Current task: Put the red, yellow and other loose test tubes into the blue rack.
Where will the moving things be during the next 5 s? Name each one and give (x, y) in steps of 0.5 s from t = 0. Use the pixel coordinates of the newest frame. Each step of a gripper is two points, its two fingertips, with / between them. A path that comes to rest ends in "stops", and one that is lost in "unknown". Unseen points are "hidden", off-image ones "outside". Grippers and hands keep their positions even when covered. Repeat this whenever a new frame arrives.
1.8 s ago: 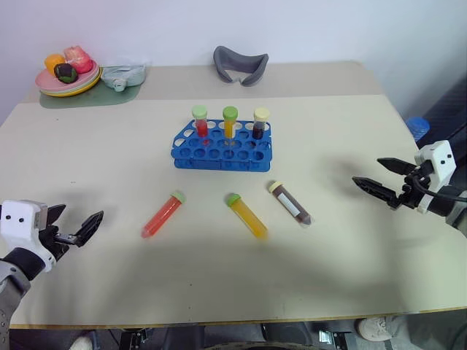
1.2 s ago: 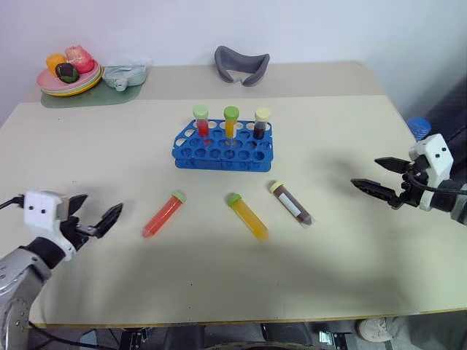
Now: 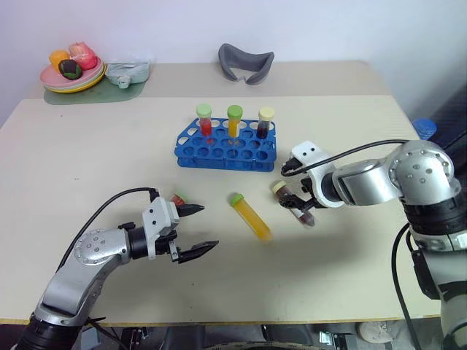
brown test tube with cream cap: (291, 204) (291, 204) (294, 203) (279, 170) (265, 136) (260, 133) (262, 135) (259, 136) (259, 144) stops
left gripper: (205, 208)/(219, 241) (204, 208)/(219, 241) (203, 207)/(219, 240) (194, 194)/(214, 222) (186, 180)/(209, 203) (185, 178)/(209, 201) (186, 177)/(209, 201) (186, 177)/(209, 201) (185, 177)/(209, 200) (177, 178)/(199, 201) (169, 184)/(189, 208)
right gripper: (301, 182)/(279, 201) (298, 185)/(280, 205) (294, 193)/(282, 204) (282, 159)/(268, 169) (270, 125)/(254, 133) (269, 121)/(250, 124) (271, 123)/(253, 127) (267, 124)/(249, 129) (267, 122)/(241, 133) (265, 145)/(240, 169) (255, 173)/(238, 211)

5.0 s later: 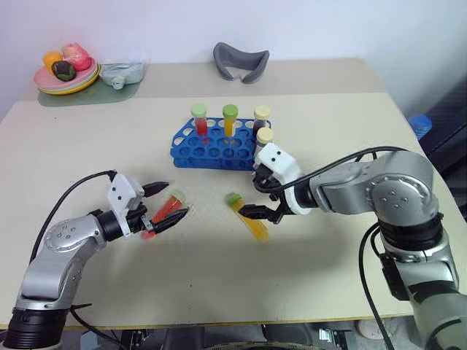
yellow test tube with green cap: (248, 217) (251, 214) (259, 208) (266, 204) (252, 194) (223, 150) (219, 128) (223, 131) (225, 135) (227, 140) (228, 144)
left gripper: (169, 184)/(189, 208) (173, 190)/(193, 215) (176, 192)/(196, 218) (177, 191)/(197, 217) (175, 190)/(195, 216) (162, 182)/(186, 203) (153, 173)/(180, 190) (155, 172)/(182, 189) (149, 169)/(177, 186) (140, 166)/(170, 182) (137, 165)/(167, 182)
right gripper: (255, 173)/(238, 211) (258, 186)/(242, 212) (263, 194)/(248, 207) (266, 195)/(252, 203) (251, 184)/(241, 192) (227, 139)/(213, 149) (225, 117)/(208, 125) (229, 119)/(213, 127) (232, 118)/(214, 135) (235, 115)/(216, 145) (244, 132)/(228, 171)

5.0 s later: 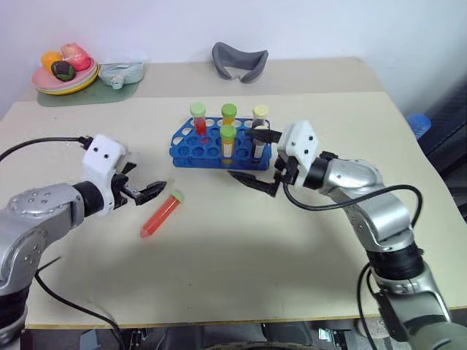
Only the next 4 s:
red test tube with pale green cap: (163, 214) (161, 211) (159, 210) (157, 208) (155, 205) (165, 148) (182, 118) (197, 129) (205, 142)
left gripper: (137, 165)/(167, 182) (152, 189)/(171, 209) (153, 189)/(176, 212) (155, 194)/(172, 209) (155, 194)/(167, 202) (160, 137)/(176, 142) (174, 107)/(192, 111) (190, 118)/(208, 124) (201, 116)/(226, 133)
right gripper: (244, 132)/(228, 171) (247, 160)/(236, 201) (245, 163)/(232, 204) (242, 164)/(228, 205) (238, 162)/(224, 204) (243, 158)/(228, 198) (255, 159)/(237, 194) (262, 159)/(243, 192) (267, 160)/(247, 191)

